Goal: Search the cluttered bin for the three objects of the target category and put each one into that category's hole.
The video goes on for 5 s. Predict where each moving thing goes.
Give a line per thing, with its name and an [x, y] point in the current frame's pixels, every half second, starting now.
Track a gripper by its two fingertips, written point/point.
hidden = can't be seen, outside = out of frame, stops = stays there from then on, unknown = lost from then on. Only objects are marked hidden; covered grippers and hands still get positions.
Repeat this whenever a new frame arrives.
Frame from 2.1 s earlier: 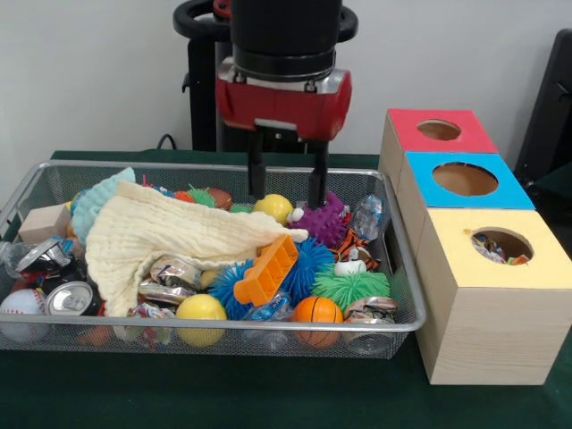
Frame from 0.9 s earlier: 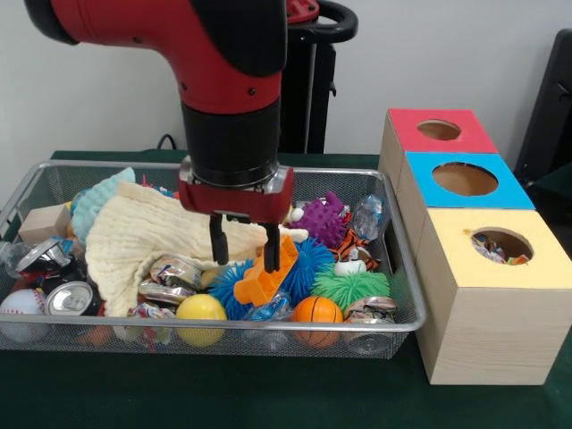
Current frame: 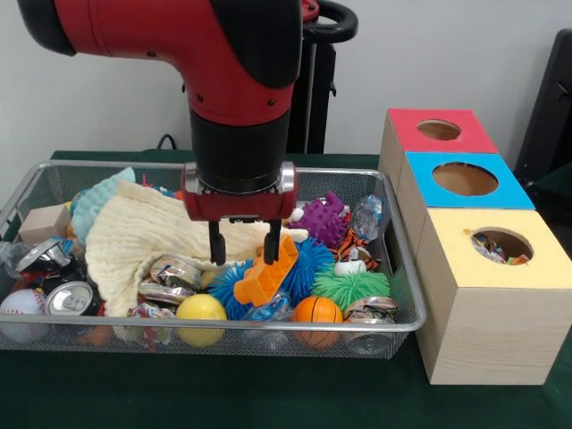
robot gripper: [218, 264]/[271, 263] [185, 267]/[240, 265] [143, 281]/[201, 279] [131, 290]/[186, 289] [138, 299]/[191, 297] [143, 310]/[195, 307] [144, 318]/[195, 315] [139, 318]/[190, 314] [105, 304]/[158, 300] [102, 295]/[156, 292] [122, 290]/[174, 288]

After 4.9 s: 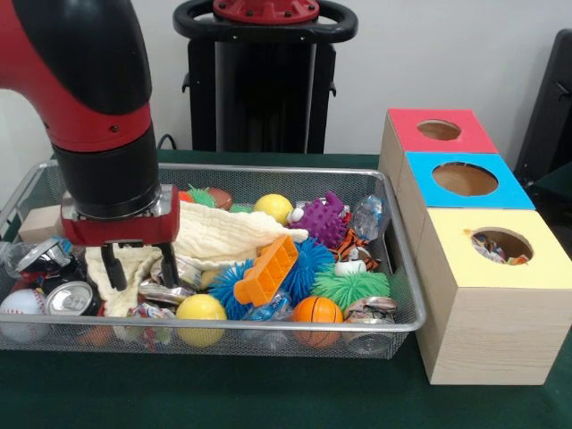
robot gripper: [120, 289]/[172, 286] [131, 298]/[181, 295] [144, 305]/[192, 301] [139, 310]/[187, 307] [125, 312]/[174, 312] [118, 313]/[166, 311] [123, 315]/[171, 314] [137, 324]/[186, 323] [134, 325]/[184, 324] [130, 338]/[181, 335] [136, 340]/[179, 337]

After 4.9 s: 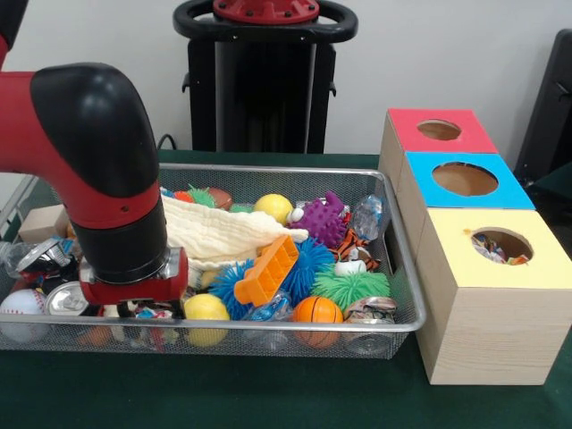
multicolored polka-dot cloth: [152, 328] [153, 328] [152, 317] [153, 295] [168, 264] [207, 234] [289, 190] [368, 178] [394, 197] [411, 211] [437, 219]
robot gripper: [130, 339]/[181, 336] [151, 341]/[172, 338] [146, 327]/[167, 325] [145, 303]/[166, 301] [160, 273]/[182, 271] [208, 244]/[232, 241] [299, 198]/[325, 193] [384, 184]/[409, 179] [410, 203]/[433, 198] [427, 218]/[449, 213] [453, 227]/[474, 223]

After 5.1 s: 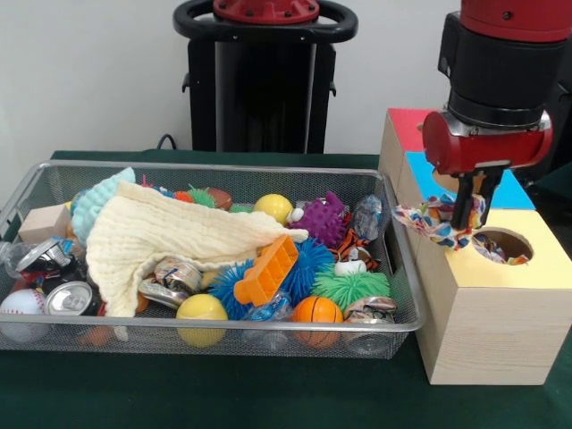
multicolored polka-dot cloth: [443, 221] [459, 229] [470, 235] [467, 231] [459, 227] [457, 225] [474, 220] [495, 222] [496, 231] [500, 248] hidden
robot gripper: [459, 229]/[480, 224] [475, 236]/[497, 232] [486, 243]/[509, 239] [483, 238]/[506, 234] [472, 235]/[495, 233] [469, 233]/[492, 234] [486, 227]/[509, 229] [500, 231]/[523, 234] [486, 256]/[509, 258] [486, 280]/[509, 283] [484, 296]/[507, 299]

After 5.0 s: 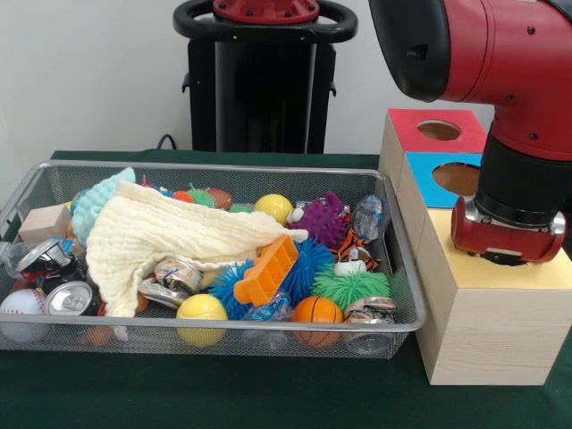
robot gripper: [484, 296]/[507, 299] [484, 296]/[507, 299] [484, 297]/[507, 300] [483, 297]/[509, 300] [476, 294]/[517, 300] [475, 283]/[519, 291] [476, 265]/[521, 273] [477, 255]/[520, 263] [477, 248]/[521, 257] [478, 231]/[527, 240] [490, 200]/[548, 210]

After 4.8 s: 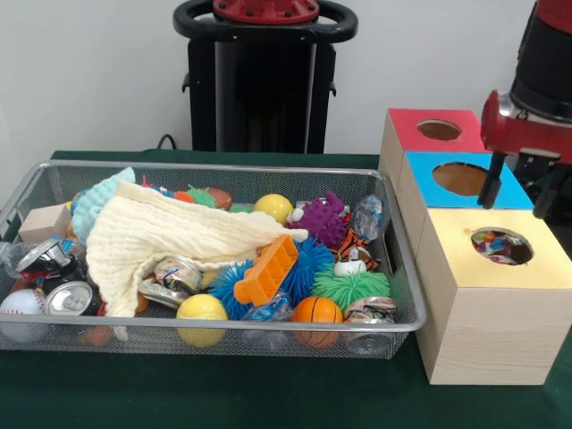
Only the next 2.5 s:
robot gripper: [484, 207]/[540, 217] [499, 188]/[559, 199] [460, 170]/[526, 183] [372, 152]/[442, 166] [331, 155]/[359, 161] [333, 154]/[349, 157]

